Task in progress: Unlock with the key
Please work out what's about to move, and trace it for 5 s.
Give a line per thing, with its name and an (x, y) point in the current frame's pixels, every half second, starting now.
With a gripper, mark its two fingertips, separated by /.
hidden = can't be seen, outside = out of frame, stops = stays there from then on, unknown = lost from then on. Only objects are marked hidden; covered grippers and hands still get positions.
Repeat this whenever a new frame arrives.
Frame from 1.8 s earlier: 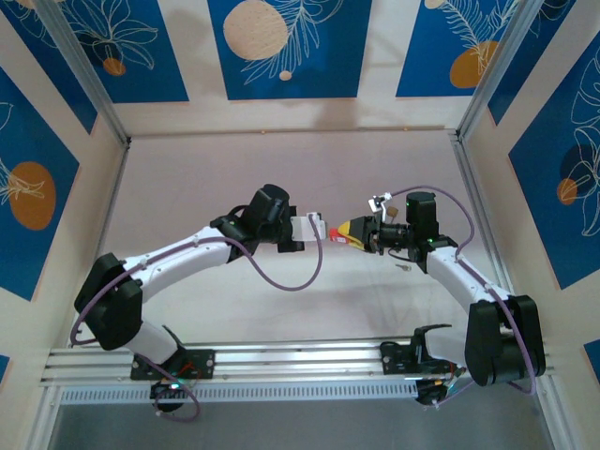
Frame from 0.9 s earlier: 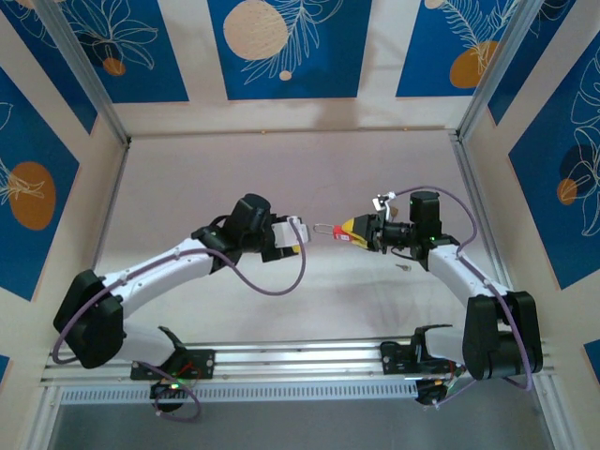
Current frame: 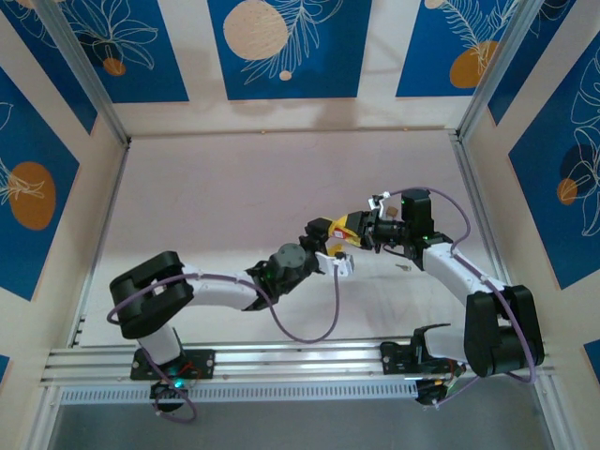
red padlock: (329, 231) (331, 233) (331, 232) (332, 232) (303, 224) hidden hidden hidden hidden (250, 217) (250, 217)
red padlock's key: hidden hidden hidden (354, 236) (323, 225) hidden hidden hidden hidden (268, 212) (268, 212)
robot's left gripper: (335, 223)/(340, 244) (335, 222)/(337, 236) (336, 223)/(338, 233) (336, 222)/(337, 231) (306, 218)/(308, 228) (280, 222)/(282, 233) (270, 232)/(272, 242) (259, 217)/(262, 227) (252, 207)/(256, 223) (246, 197)/(257, 223) (221, 165)/(251, 185)
robot's right gripper: (338, 225)/(341, 231) (339, 227)/(341, 233) (340, 225)/(343, 232) (341, 222)/(347, 237) (366, 194)/(372, 209) (359, 209)/(365, 224) (353, 215)/(359, 229) (352, 217)/(358, 231) (352, 218)/(358, 233) (354, 219)/(360, 234) (363, 212)/(373, 229)

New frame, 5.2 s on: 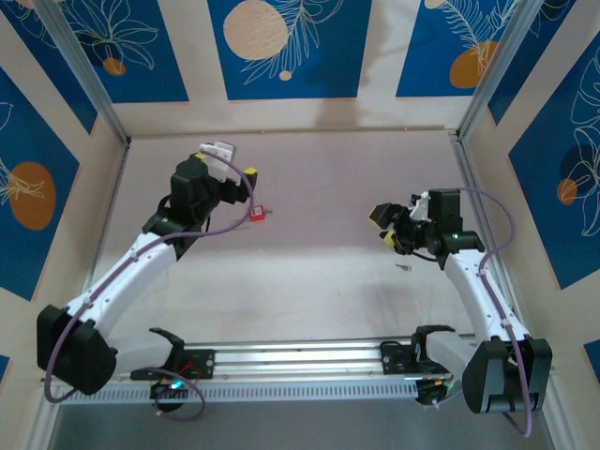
brass padlock: hidden (390, 217) (390, 217) (390, 217) (390, 217) (390, 217) (388, 217) (386, 221) (355, 254) (328, 267) (323, 265)
robot's left gripper: (212, 157)/(249, 169) (229, 181)/(258, 179) (234, 189)/(259, 183) (239, 199)/(264, 191) (244, 202)/(268, 193) stops
robot's right gripper: (370, 217)/(381, 233) (383, 223)/(396, 241) (387, 221)/(403, 236) (389, 218)/(405, 231) (388, 204)/(405, 214) (383, 206)/(400, 213) (384, 215)/(395, 218) (383, 218)/(391, 221) (353, 249)/(361, 250) (316, 261)/(335, 264) (298, 263)/(319, 270)

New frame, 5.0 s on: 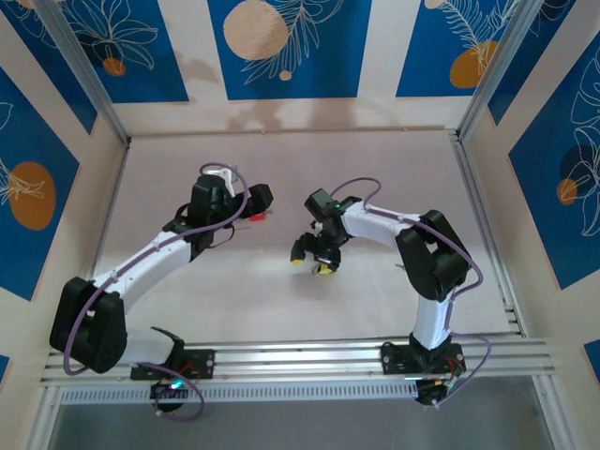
robot's left gripper: (244, 199)/(268, 191) (244, 199)/(268, 191) (244, 199)/(268, 192) (245, 198)/(269, 191) (245, 198)/(269, 191) (246, 198)/(270, 191) (254, 202)/(277, 196) stops
robot's right gripper: (297, 263)/(319, 269) (300, 242)/(321, 249) (305, 242)/(326, 245) (314, 255)/(335, 258) (312, 261)/(332, 264) (372, 230)/(388, 240) (404, 252)/(417, 264) (401, 257)/(413, 270) (394, 260)/(405, 271) (392, 264)/(402, 273) (397, 258)/(405, 261)

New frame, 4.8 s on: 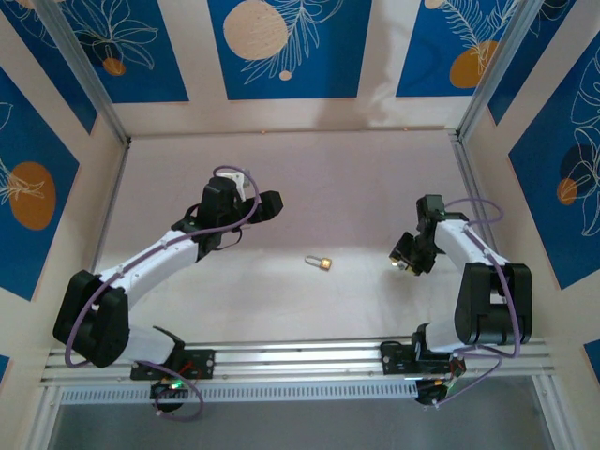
small silver key: (404, 267) (401, 266) (399, 258) (397, 250) (370, 233) (353, 234) (346, 236) stops
robot's left gripper: (256, 205)/(280, 199) (256, 205)/(280, 199) (256, 205)/(280, 199) (258, 206)/(281, 202) (293, 223)/(315, 241) (327, 238)/(341, 261) (339, 235)/(349, 252) (341, 239)/(348, 249) (344, 242)/(346, 245) (344, 243)/(345, 244) (331, 240)/(341, 255)
robot's right gripper: (396, 260)/(406, 268) (399, 262)/(407, 265) (402, 264)/(403, 264) (396, 246)/(397, 246) (371, 227)/(372, 227) (353, 230)/(354, 230) (345, 231)/(346, 231) stops

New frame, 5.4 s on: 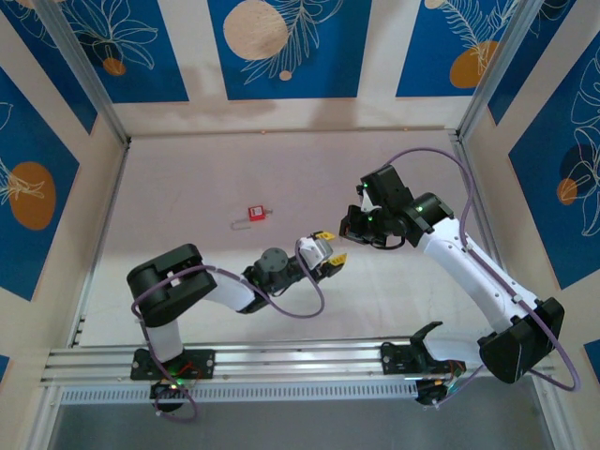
small silver key: (341, 239) (339, 240) (340, 241) (340, 241) (341, 241) (340, 241) (334, 236) (333, 230) (334, 225) stops
robot's left gripper: (334, 237)/(345, 253) (339, 241)/(346, 253) (343, 242)/(345, 246) (343, 243)/(343, 244) (342, 245)/(342, 245) (340, 245)/(341, 245) (335, 234)/(335, 234) (320, 230)/(319, 230) (329, 218)/(329, 219) stops
robot's right gripper: (342, 232)/(343, 233) (341, 234)/(342, 234) (341, 235)/(342, 235) (342, 235)/(342, 235) (345, 235)/(346, 235) (346, 234)/(346, 234) (348, 220)/(359, 226) (349, 219)/(356, 232) (343, 224)/(347, 234) (335, 222)/(337, 226) (338, 223)/(339, 225)

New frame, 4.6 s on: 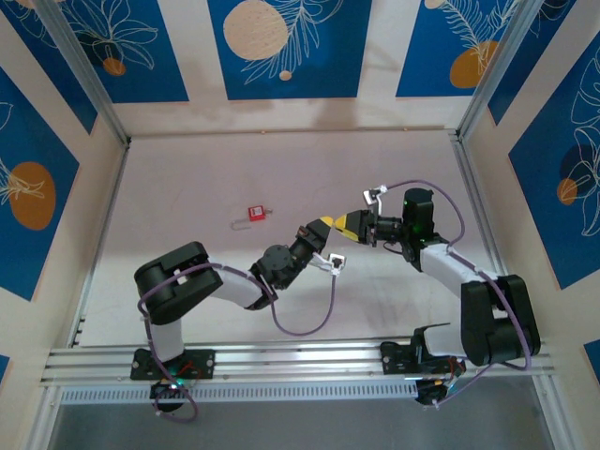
small silver key: (334, 224) (334, 224) (335, 224) (337, 228) (338, 232) (353, 238) (366, 245) (377, 251) stops
robot's left gripper: (331, 219)/(331, 219) (330, 218)/(330, 218) (331, 219)/(331, 220) (330, 216)/(329, 224) (311, 211)/(314, 228) (305, 222)/(310, 243) (321, 260)/(321, 278) (326, 258)/(324, 274) (328, 256)/(326, 270) (325, 256)/(324, 269) (322, 259)/(321, 269)
robot's right gripper: (336, 223)/(337, 226) (338, 223)/(339, 224) (340, 224)/(340, 224) (342, 229)/(342, 229) (342, 232)/(342, 232) (356, 236)/(357, 236) (368, 247)/(368, 247) (378, 253)/(378, 254) stops

